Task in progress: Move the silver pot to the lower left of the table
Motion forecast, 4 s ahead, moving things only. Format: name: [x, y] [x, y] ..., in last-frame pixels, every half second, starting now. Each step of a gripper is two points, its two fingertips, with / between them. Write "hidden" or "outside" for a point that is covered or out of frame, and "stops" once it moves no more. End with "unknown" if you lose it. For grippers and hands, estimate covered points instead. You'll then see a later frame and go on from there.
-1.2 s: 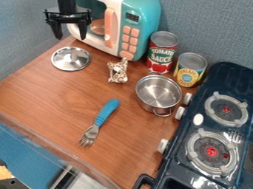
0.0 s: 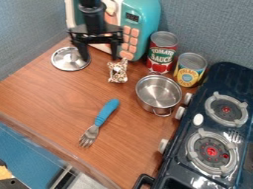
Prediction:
silver pot: [159, 95] [159, 95] [159, 95] [160, 96] [158, 92] [143, 78] [103, 64] [69, 74] [57, 84]
black robot gripper: [86, 61]/[114, 60] [112, 77]/[139, 78] [123, 91]/[149, 94] [132, 98]/[148, 100] [133, 95]/[140, 95] [118, 80]/[123, 81] [75, 69]/[81, 69] [44, 80]/[50, 79] [32, 89]/[39, 89]

